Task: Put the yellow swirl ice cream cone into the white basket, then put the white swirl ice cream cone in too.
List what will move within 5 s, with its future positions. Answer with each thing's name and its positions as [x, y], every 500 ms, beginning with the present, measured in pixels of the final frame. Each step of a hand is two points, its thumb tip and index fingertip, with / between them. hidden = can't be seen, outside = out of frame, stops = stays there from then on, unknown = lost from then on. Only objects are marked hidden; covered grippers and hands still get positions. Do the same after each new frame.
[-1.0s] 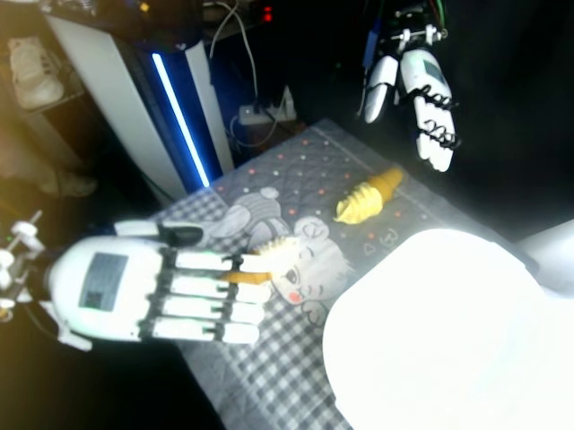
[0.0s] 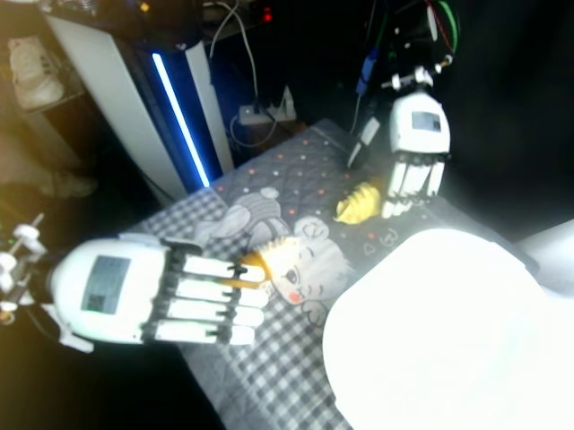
yellow swirl ice cream cone: [369, 197] [369, 197] [378, 178] [438, 169] [453, 270] [461, 306] [476, 326] [480, 331] stops
white swirl ice cream cone: [259, 266] [259, 266] [259, 266] [259, 266] [259, 266] [259, 266] [259, 266] [259, 266] [258, 266] [278, 256] [308, 244]
left robot hand: [201, 250]/[263, 274] [203, 248]/[263, 271] [203, 247]/[263, 271] [204, 248]/[262, 273] [213, 245]/[272, 272] [220, 220]/[289, 241] [255, 207]/[306, 208] [269, 228]/[311, 231] [269, 242]/[301, 247] [281, 231]/[316, 230] [326, 232]/[370, 224]
right robot hand: [351, 166]/[387, 216] [354, 181]/[384, 228] [362, 168]/[390, 204] [407, 158]/[469, 201] [423, 248]/[479, 295] [405, 219]/[485, 270] [346, 122]/[416, 128] [339, 107]/[417, 111] [343, 110]/[423, 119] [344, 113]/[420, 124] [343, 116]/[415, 131]

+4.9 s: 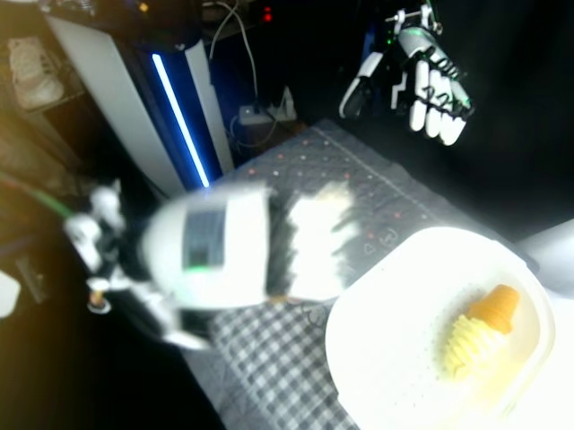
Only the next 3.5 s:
white swirl ice cream cone: [308, 244] hidden [401, 348] stops
left robot hand: [300, 215]/[346, 206] [395, 269]/[453, 270] [351, 206]/[514, 221] [253, 155]/[286, 204] [161, 72]/[186, 71] [147, 77]/[187, 81] [159, 81]/[198, 73] [173, 95]/[202, 88]
right robot hand: [343, 116]/[416, 129] [344, 117]/[416, 131] [350, 109]/[429, 111] [355, 75]/[461, 49] outside [357, 2]/[457, 0] [369, 13]/[409, 2] [366, 17]/[394, 6]

